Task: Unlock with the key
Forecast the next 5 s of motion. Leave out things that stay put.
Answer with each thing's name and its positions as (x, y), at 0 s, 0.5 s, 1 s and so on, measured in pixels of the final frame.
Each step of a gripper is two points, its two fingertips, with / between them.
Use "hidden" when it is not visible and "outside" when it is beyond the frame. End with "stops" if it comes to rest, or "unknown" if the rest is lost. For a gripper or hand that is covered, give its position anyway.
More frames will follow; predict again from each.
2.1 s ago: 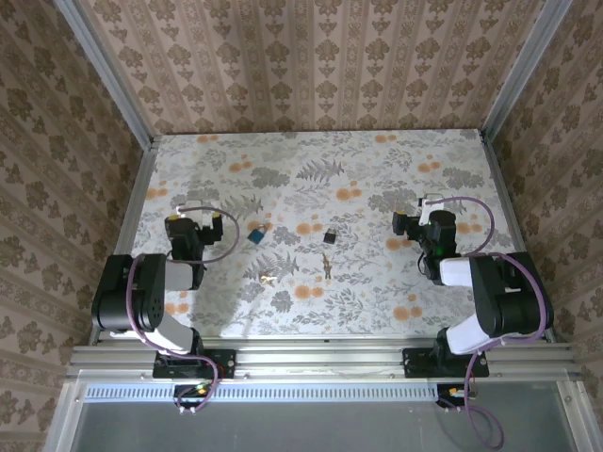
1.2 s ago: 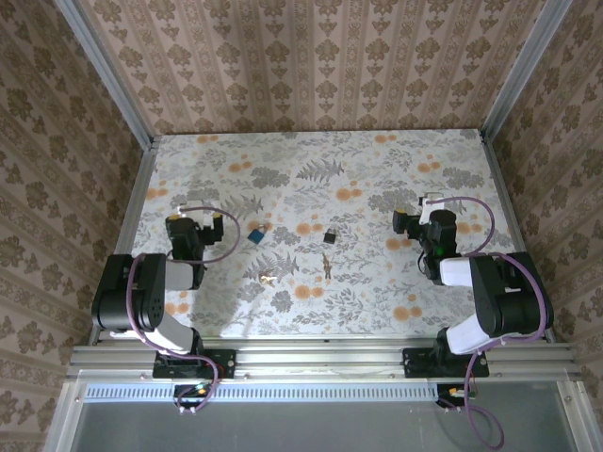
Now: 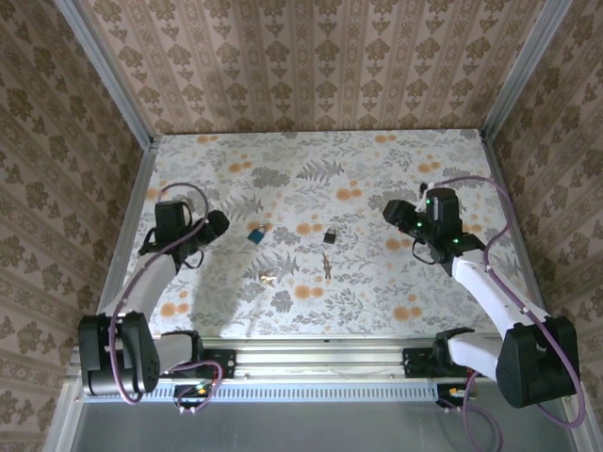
silver keys on a ring: (268, 280) (268, 280) (268, 280) (268, 280) (268, 278) (279, 261) (302, 240) (321, 244) (330, 245) hidden hidden
robot's left gripper: (203, 235)/(223, 221) (240, 267)/(249, 262) (253, 284)/(262, 280) (254, 277)/(263, 273) (259, 275)/(260, 275) (271, 256)/(271, 256) (305, 229)/(305, 229) (324, 242)/(325, 242) (330, 246)/(331, 246) stops
robot's right gripper: (387, 208)/(400, 215) (353, 244)/(365, 246) (344, 259)/(356, 260) (341, 262)/(353, 262) (340, 262)/(352, 263) (340, 261)/(351, 262) (334, 258)/(345, 252) (323, 258)/(332, 248) stops

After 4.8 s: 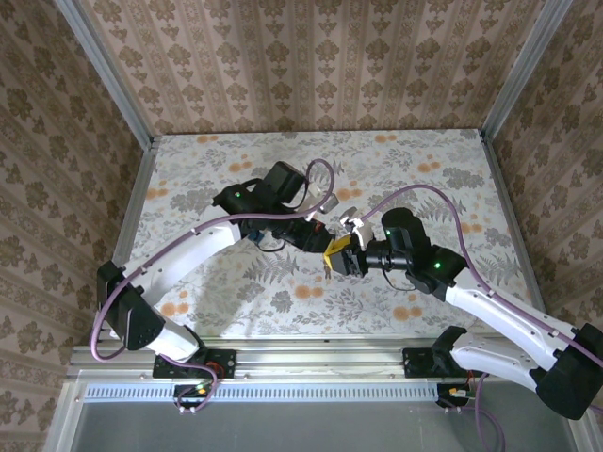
silver keys on a ring: hidden hidden hidden hidden hidden hidden hidden hidden (330, 258) (328, 247) (328, 231)
robot's left gripper: (331, 247)/(331, 247) (331, 247)/(331, 247) (332, 248)/(332, 248) (334, 250)/(334, 250) (335, 248)/(335, 248) (337, 249)/(337, 250) (337, 249)/(337, 249) (337, 252)/(337, 252) (334, 252)/(334, 252) (326, 239)/(335, 244) (303, 232)/(305, 233)
robot's right gripper: (324, 256)/(329, 250) (325, 256)/(330, 251) (327, 258)/(334, 249) (327, 259)/(332, 253) (324, 259)/(332, 251) (330, 260)/(339, 250) (326, 262)/(334, 253) (333, 261)/(337, 256) (332, 259)/(333, 258) (331, 252)/(331, 251) (333, 229)/(333, 229)

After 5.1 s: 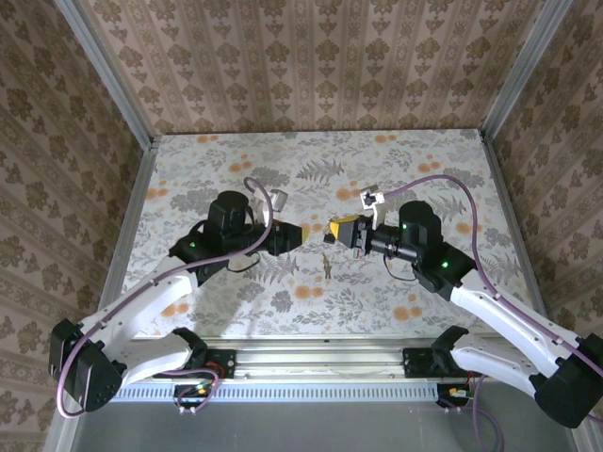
silver keys on a ring: (328, 226) (327, 223) (328, 221) (330, 220) (333, 219) (333, 219) (334, 220) (334, 223) (333, 228) (332, 236) (331, 239)
robot's left gripper: (304, 233)/(307, 234) (314, 220)/(317, 223) (321, 225)/(321, 225) (320, 226)/(321, 226) (318, 223)/(322, 226) (325, 223)/(327, 226) (328, 225)/(328, 226) (324, 230)/(324, 230) (324, 233)/(324, 233) (327, 239)/(327, 240) (326, 242)/(326, 242)
robot's right gripper: (332, 225)/(332, 225) (330, 220)/(331, 220) (331, 219)/(331, 218) (335, 218)/(335, 218) (337, 218)/(337, 217) (336, 217)/(337, 217) (337, 217)/(337, 217) (342, 221)/(349, 217) (339, 224)/(344, 220) (336, 229)/(340, 225) (333, 230)/(336, 227)

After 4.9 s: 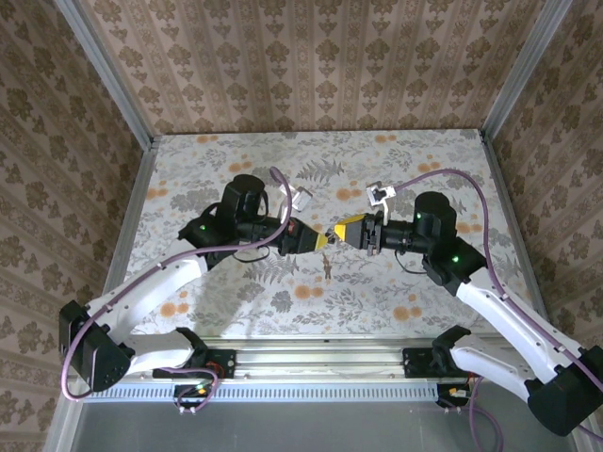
silver keys on a ring: (332, 238) (331, 241) (330, 225) (328, 207) (326, 201) (324, 200) (323, 199) (318, 203) (314, 224) (314, 240) (317, 246)
robot's left gripper: (326, 241)/(326, 241) (326, 241)/(326, 241) (307, 224)/(314, 228) (317, 209)/(318, 215) (328, 212)/(325, 218) (330, 207)/(326, 214) (328, 207)/(327, 209) (323, 210)/(323, 210) (309, 224)/(309, 224) (311, 245)/(311, 245) (314, 250)/(314, 250)
robot's right gripper: (335, 229)/(336, 227) (333, 231)/(333, 231) (334, 217)/(334, 217) (331, 197)/(331, 197) (325, 189)/(325, 189) (323, 186)/(323, 186) (323, 186)/(323, 186) (327, 191)/(329, 189) (344, 211)/(350, 210) (328, 232)/(331, 229) (316, 238)/(317, 235)

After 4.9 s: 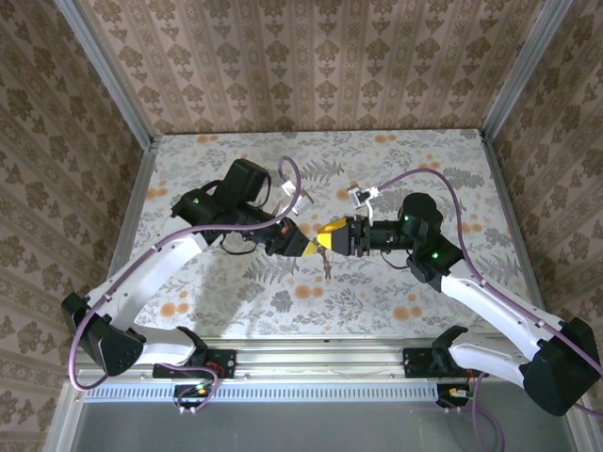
silver keys on a ring: (317, 246) (317, 246) (320, 230) (317, 217) (315, 210) (315, 210) (314, 214) (315, 222) (316, 223) (317, 223) (323, 224)
robot's left gripper: (314, 250)/(314, 250) (316, 250)/(316, 251) (285, 221)/(294, 227) (280, 206)/(288, 204) (304, 202)/(307, 203) (309, 200)/(309, 200) (311, 204)/(311, 204) (312, 209)/(312, 209) (312, 210)/(312, 210) (312, 211)/(312, 211) (295, 203)/(303, 202)
robot's right gripper: (318, 238)/(318, 234) (315, 239)/(315, 239) (319, 223)/(320, 223) (322, 207)/(322, 207) (318, 200)/(318, 200) (318, 201)/(318, 201) (316, 210)/(320, 208) (315, 215)/(316, 215) (316, 218)/(317, 217) (317, 219)/(318, 219) (323, 220)/(324, 220)

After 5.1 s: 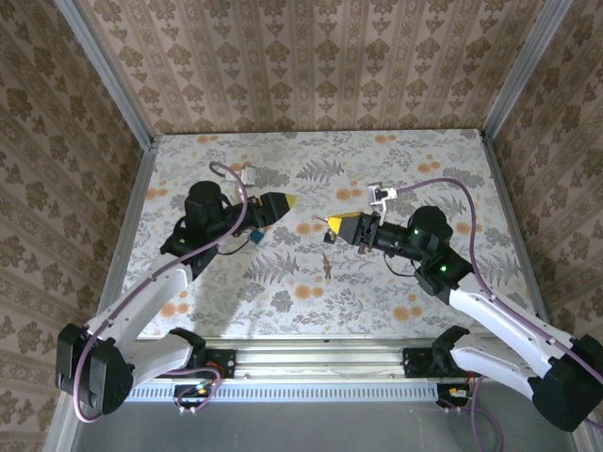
silver keys on a ring: (325, 224) (340, 237) (346, 242) (347, 244) (348, 244) (346, 246) (340, 250) (333, 255) (316, 254) (300, 251) (293, 249)
blue padlock: (257, 234) (257, 234) (257, 234) (257, 234) (258, 236) (262, 237) (269, 238) (277, 240) (281, 234) stops
robot's left gripper: (285, 203)/(294, 200) (249, 226)/(267, 217) (244, 223)/(267, 218) (250, 232)/(270, 230) (254, 238)/(271, 237) (257, 238)/(267, 238) (258, 240)/(267, 239) (272, 246)/(281, 243) (280, 232)/(288, 226) (276, 235)/(283, 228) (274, 234)/(282, 226)
robot's right gripper: (330, 220)/(330, 220) (346, 236)/(346, 236) (352, 242)/(352, 242) (352, 243)/(352, 243) (352, 242)/(353, 242) (354, 243)/(354, 243) (353, 248)/(353, 248) (343, 255)/(343, 255) (318, 253)/(318, 253) (308, 250)/(308, 250) (299, 251)/(299, 251)

